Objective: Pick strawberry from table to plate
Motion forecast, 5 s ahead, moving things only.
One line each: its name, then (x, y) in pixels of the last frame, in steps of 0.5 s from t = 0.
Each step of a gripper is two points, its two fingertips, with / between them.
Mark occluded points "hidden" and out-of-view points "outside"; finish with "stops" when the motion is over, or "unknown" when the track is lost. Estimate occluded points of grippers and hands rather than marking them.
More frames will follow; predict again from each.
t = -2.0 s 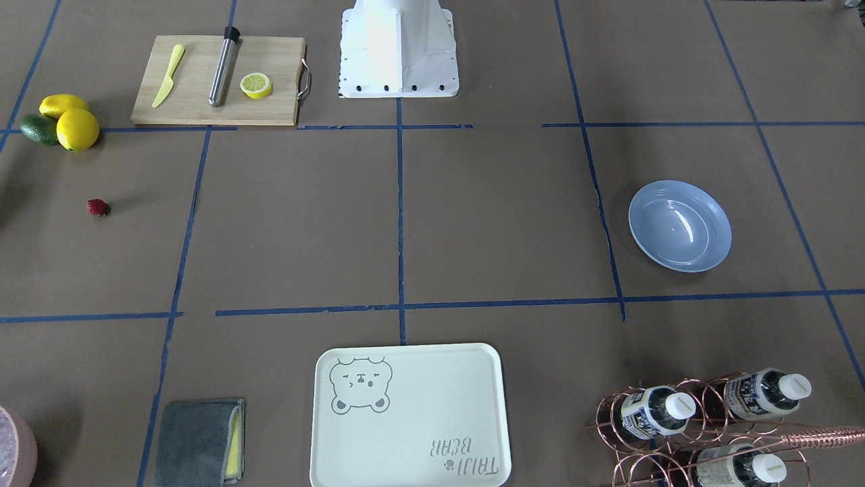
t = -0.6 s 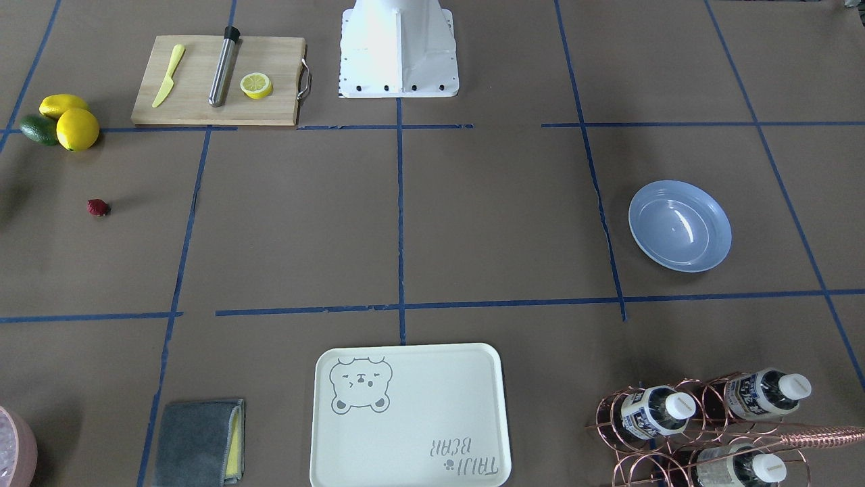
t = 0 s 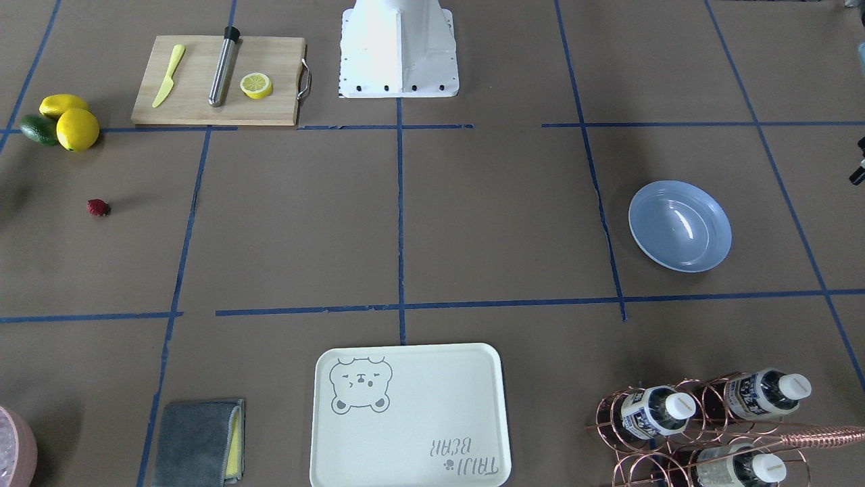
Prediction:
light blue plate: (680, 226) (680, 226) (678, 226) (672, 227) (645, 225) (585, 219) (507, 214) (421, 210) (400, 208) stops
robot's left gripper: outside/(858, 186) (814, 228)/(772, 215) (744, 233)/(719, 228) (730, 233)/(710, 229) (711, 230)/(709, 230) (655, 222)/(654, 222) (521, 227)/(520, 227) (455, 211)/(454, 211) (451, 208)/(450, 208) (480, 209)/(448, 201) (665, 229)/(610, 213)

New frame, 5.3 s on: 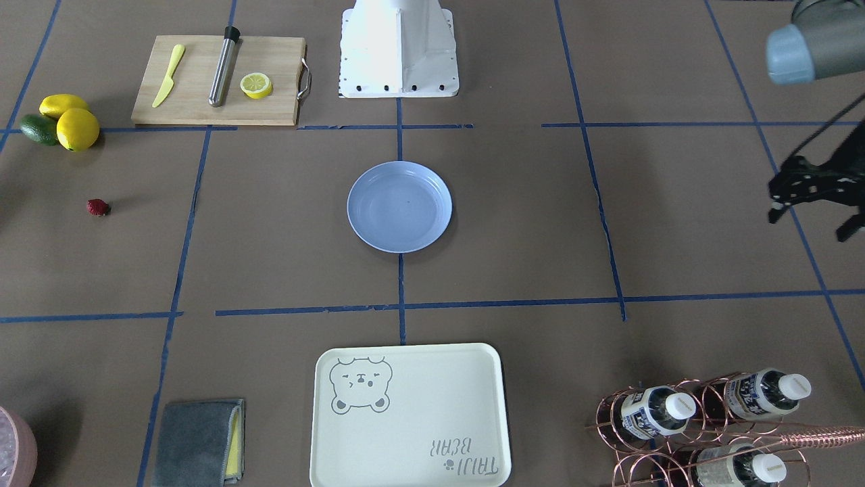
small red strawberry: (97, 207) (97, 207) (97, 207) (97, 207) (97, 207) (97, 207) (192, 209) (288, 210) (384, 212) (402, 211) (405, 210)
robot's left gripper: (832, 238)/(769, 220) outside outside outside outside outside stops
robot's right gripper: outside outside (61, 214)/(4, 229) (112, 216)/(63, 230) (115, 207)/(72, 219) (115, 206)/(90, 213) (149, 220)/(132, 225) (282, 230)/(265, 234) (401, 219)/(384, 221) (423, 216)/(407, 217) (411, 218)/(394, 219)

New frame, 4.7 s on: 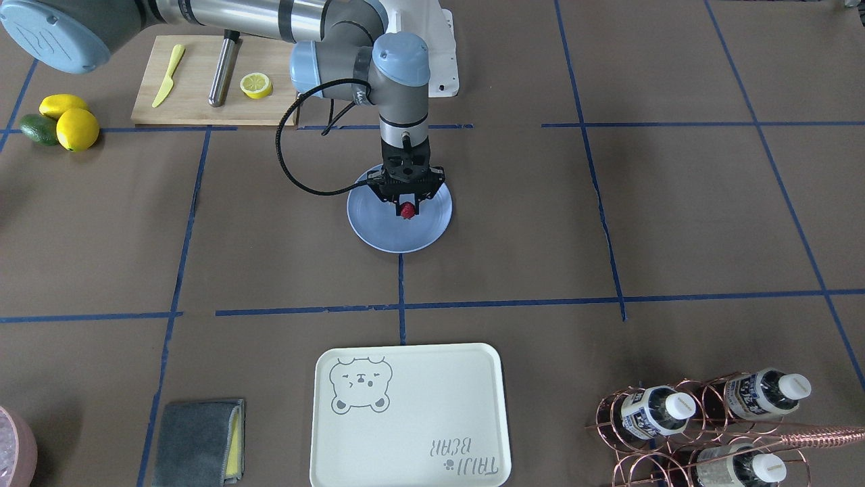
robot's right gripper: (418, 217)/(401, 218) (410, 219)/(393, 219) (421, 207)/(379, 210) (359, 228)/(306, 236) (127, 268)/(61, 289) outside outside outside stops

